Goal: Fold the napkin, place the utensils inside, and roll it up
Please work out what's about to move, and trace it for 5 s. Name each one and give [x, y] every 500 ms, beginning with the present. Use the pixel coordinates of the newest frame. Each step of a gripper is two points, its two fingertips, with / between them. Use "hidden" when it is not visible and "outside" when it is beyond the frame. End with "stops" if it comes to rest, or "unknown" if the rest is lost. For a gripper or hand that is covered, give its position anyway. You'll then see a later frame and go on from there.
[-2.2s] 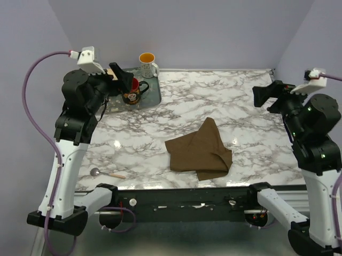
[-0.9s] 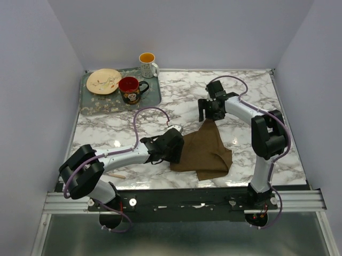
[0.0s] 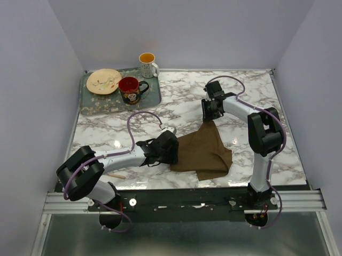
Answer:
brown cloth napkin: [201, 153] [192, 143] [177, 134] [168, 126] [175, 113] [159, 103] [155, 136] [168, 154] [170, 156] stops
robot's left gripper: [169, 159]/[178, 160] [173, 156]/[173, 156] [161, 88]/[161, 88] [189, 95]/[189, 95] [185, 67]/[185, 67] [131, 45]/[131, 45] [154, 57]/[154, 57] [193, 88]/[207, 98] [173, 134]/[183, 139] [149, 143]/[160, 141] [147, 143]/[160, 141]
robot's right gripper: [203, 120]/[208, 120] [206, 116]/[206, 116] [230, 77]/[236, 76] [181, 129]/[189, 118] [169, 125]/[170, 124] [167, 120]/[167, 120] [167, 150]/[167, 150] [216, 145]/[228, 150] [207, 141]/[218, 143] [183, 176]/[190, 173] [183, 176]/[189, 173]

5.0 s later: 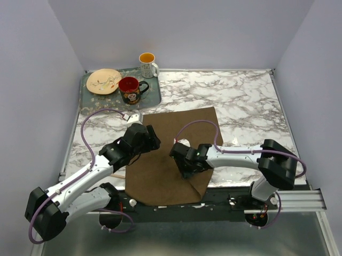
brown cloth napkin: [170, 156] [171, 156] [172, 156] [174, 157] [176, 157] [176, 158] [176, 158] [176, 158] [178, 157] [186, 151] [202, 136]
robot's left gripper: [147, 143]/[160, 141] [147, 143]/[159, 140] [148, 143]/[161, 140] [148, 138]/[163, 135] [151, 133]/[164, 130] [154, 130]/[167, 128] [153, 127]/[166, 126] [153, 125]/[165, 124] [154, 128]/[166, 127] [157, 130]/[169, 129] [164, 121]/[175, 119]
robot's right gripper: [183, 176]/[189, 174] [186, 174]/[188, 173] [213, 167]/[213, 167] [217, 145]/[235, 149] [202, 109]/[213, 109] [206, 105]/[213, 105] [207, 111]/[216, 111] [208, 112]/[214, 111] [211, 114]/[211, 114] [219, 105]/[219, 105] [232, 90]/[232, 90]

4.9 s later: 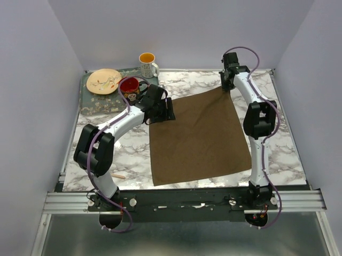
brown cloth napkin: [199, 138] [207, 132] [211, 133] [215, 135] [216, 135] stops
robot's left gripper: [163, 120]/[174, 118] [170, 129]/[180, 127] [177, 142]/[184, 143] [187, 150]/[194, 150] [177, 133]/[187, 133] [159, 123]/[170, 121] [157, 122]/[168, 121] [150, 121]/[162, 118] [147, 121]/[160, 119] stops
robot's right gripper: [227, 90]/[227, 90] [233, 86]/[236, 85] [222, 91]/[235, 93] [218, 108]/[230, 110] [211, 128]/[221, 130] [221, 135]/[229, 138] [196, 153]/[208, 150] [191, 186]/[195, 182] [187, 188]/[191, 182] [186, 190]/[190, 185] [188, 186]/[189, 185]

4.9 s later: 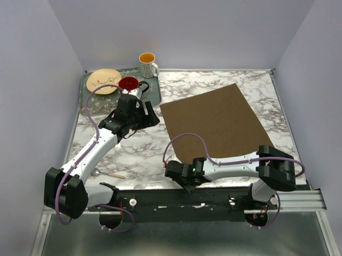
brown cloth napkin: [219, 134] [219, 134] [219, 132] [221, 126] [224, 120] [225, 115] stops
robot's right gripper: [187, 188]/[190, 184] [192, 183]/[192, 183] [195, 173]/[195, 173] [216, 133]/[216, 133] [228, 105]/[228, 105] [231, 90]/[231, 90] [234, 85]/[234, 85] [234, 86]/[234, 86] [235, 83]/[235, 83] [235, 83]/[235, 83] [232, 81]/[238, 80]

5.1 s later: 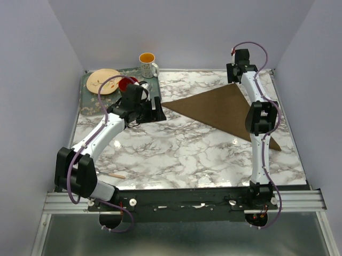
brown cloth napkin: [226, 113] [226, 113] [226, 113] [227, 115] [227, 115] [226, 117] [225, 120] stops
robot's left gripper: [152, 120]/[165, 118] [189, 107]/[192, 106] [191, 100]/[191, 100] [177, 107]/[177, 107] [176, 108]/[176, 108] [176, 108]/[176, 108] [173, 111]/[173, 111] [168, 130]/[174, 130] [128, 147]/[141, 137] [95, 133]/[108, 121] [54, 134]/[69, 119]
robot's right gripper: [231, 82]/[240, 80] [238, 109]/[244, 111] [236, 125]/[236, 126] [248, 135]/[249, 136] [268, 144]/[269, 146] [277, 141]/[278, 142] [279, 150]/[280, 151] [222, 120]/[227, 120] [212, 131]/[217, 131] [161, 154]/[167, 147] [114, 171]/[118, 158]

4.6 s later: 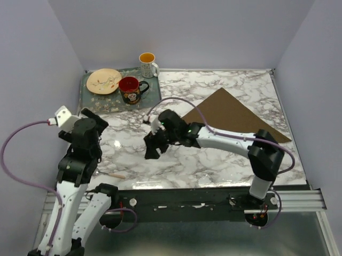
wooden-handled metal spoon: [107, 174] [107, 174] [107, 174] [134, 159] [162, 145] [184, 137] [193, 133] [189, 133] [186, 136] [183, 139] [185, 152]
robot's left gripper: [82, 129]/[96, 116] [54, 134]/[70, 118] [70, 131]/[85, 118] [69, 131]/[85, 118] [105, 116]/[123, 109] [150, 121]/[161, 120] [168, 127]/[175, 123] [175, 127]/[180, 121] [179, 125]/[181, 124] [182, 125]/[182, 125] [185, 142]/[185, 142]
robot's right gripper: [146, 158]/[152, 149] [114, 173]/[118, 161] [117, 183]/[120, 172] [124, 171]/[124, 171] [164, 135]/[164, 135] [199, 150]/[199, 150] [202, 144]/[202, 144] [198, 145]/[198, 145] [195, 146]/[195, 146] [188, 144]/[191, 138] [191, 156]/[188, 149]

